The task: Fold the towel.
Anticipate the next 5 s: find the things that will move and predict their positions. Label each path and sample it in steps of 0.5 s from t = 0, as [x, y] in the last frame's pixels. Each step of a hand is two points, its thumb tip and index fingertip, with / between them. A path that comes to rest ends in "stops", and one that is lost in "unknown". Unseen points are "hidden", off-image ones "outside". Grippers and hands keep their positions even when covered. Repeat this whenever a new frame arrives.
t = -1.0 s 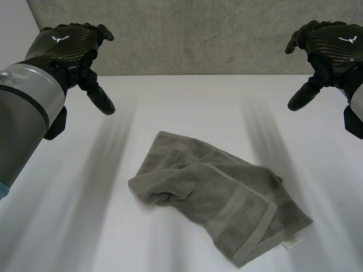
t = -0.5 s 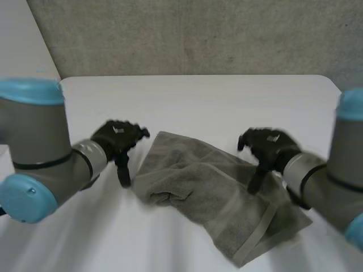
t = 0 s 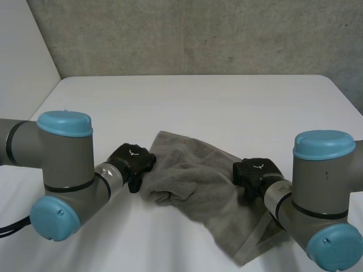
grey towel: [220, 194] [171, 52] [177, 152] [177, 166] [181, 165] [185, 163] [194, 157] stops
left robot hand: [134, 190]/[152, 164] [95, 20]/[100, 2] [121, 172]/[130, 137] [125, 194]/[146, 147] [112, 190]/[132, 145] [99, 187]/[118, 143] [98, 187]/[114, 147] [101, 188]/[120, 146] [106, 171]/[123, 142] [109, 172]/[126, 145] [111, 177]/[125, 147]
right robot hand: [247, 200]/[237, 182] [248, 39]/[238, 14] [240, 147]/[221, 125] [253, 169]/[240, 148] [259, 163]/[248, 142] [264, 156]/[255, 136] [285, 156]/[279, 138] [279, 166]/[272, 146] [277, 171]/[271, 150] [275, 174]/[270, 153] [275, 176]/[267, 154]

